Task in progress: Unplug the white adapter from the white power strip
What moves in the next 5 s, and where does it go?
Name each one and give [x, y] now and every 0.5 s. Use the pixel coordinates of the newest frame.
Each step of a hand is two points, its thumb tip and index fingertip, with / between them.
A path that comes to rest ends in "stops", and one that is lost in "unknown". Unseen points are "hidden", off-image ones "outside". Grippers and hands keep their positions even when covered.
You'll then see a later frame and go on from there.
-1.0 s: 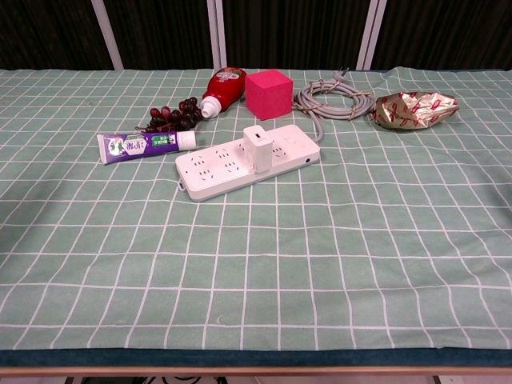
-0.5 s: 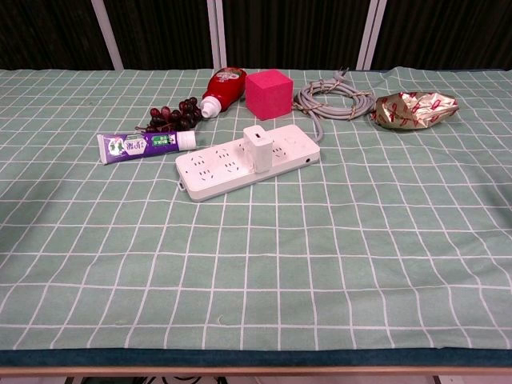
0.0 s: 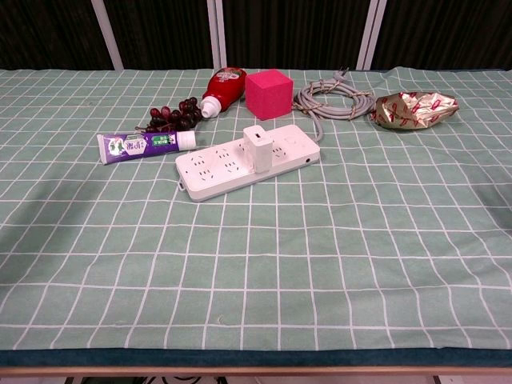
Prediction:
left robot hand: outside [56, 130]/[114, 90] [158, 150]/[200, 138] [172, 172]/[207, 162] [181, 181]/[214, 170] [187, 183]/[216, 173] [194, 186]/[224, 175] stops
right robot hand: outside outside outside outside outside [410, 161]/[349, 78] [352, 172]/[297, 111] [304, 168]/[259, 116] [291, 163]/[254, 118] [289, 169]/[256, 125] [289, 173]/[260, 128]

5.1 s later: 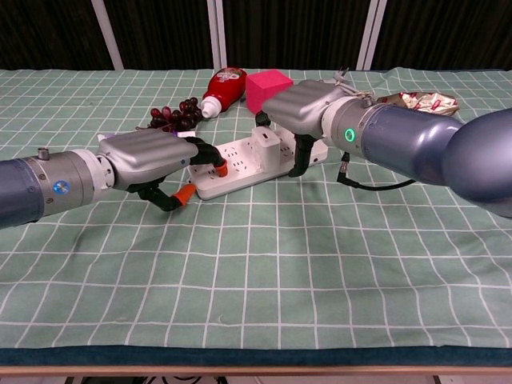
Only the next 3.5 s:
white adapter: [266, 148] [266, 148] [267, 148] [268, 148] [271, 145] [265, 127] [297, 73] [394, 102]
left robot hand: [194, 186]/[223, 175] [195, 186]/[224, 175] [195, 186]/[224, 175] [196, 186]/[225, 175] [197, 187]/[225, 175] [196, 188]/[225, 176] [193, 152]/[222, 133] [118, 84]/[141, 35]
right robot hand: [290, 174]/[261, 128] [285, 178]/[255, 131] [280, 171]/[255, 131] [279, 168]/[255, 131] [280, 162]/[256, 129] [277, 143]/[252, 108] [309, 92]/[286, 50] [404, 120]/[383, 80]

